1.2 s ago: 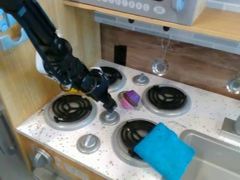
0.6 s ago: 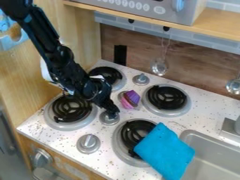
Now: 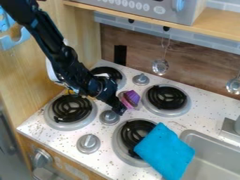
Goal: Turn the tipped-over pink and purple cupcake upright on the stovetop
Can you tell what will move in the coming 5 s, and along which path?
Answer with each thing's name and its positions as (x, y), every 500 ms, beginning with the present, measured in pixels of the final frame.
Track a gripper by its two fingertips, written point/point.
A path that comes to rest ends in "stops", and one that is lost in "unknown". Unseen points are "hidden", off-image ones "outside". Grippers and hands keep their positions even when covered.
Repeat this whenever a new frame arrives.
pink and purple cupcake: (130, 100) (131, 99) (136, 99) (140, 96) (140, 96) (138, 90) (135, 92) (129, 98) (123, 103) (126, 103) (129, 103)
black robot gripper: (121, 114)/(124, 107) (127, 112)/(129, 102) (133, 112)/(135, 102) (138, 110)/(138, 99) (139, 110)/(138, 99) (137, 105)/(133, 95) (137, 104)/(127, 98) (135, 109)/(119, 105) (129, 114)/(112, 110) (135, 110)/(115, 111) (139, 106)/(118, 111)

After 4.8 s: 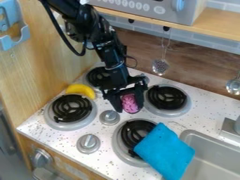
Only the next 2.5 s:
pink and purple cupcake: (131, 103) (126, 103) (124, 107) (129, 108) stops
black robot gripper: (141, 107)/(120, 112) (136, 104)/(116, 112) (135, 105)/(116, 114) (139, 104)/(121, 115) (140, 103)/(124, 114) (138, 103)/(124, 114)

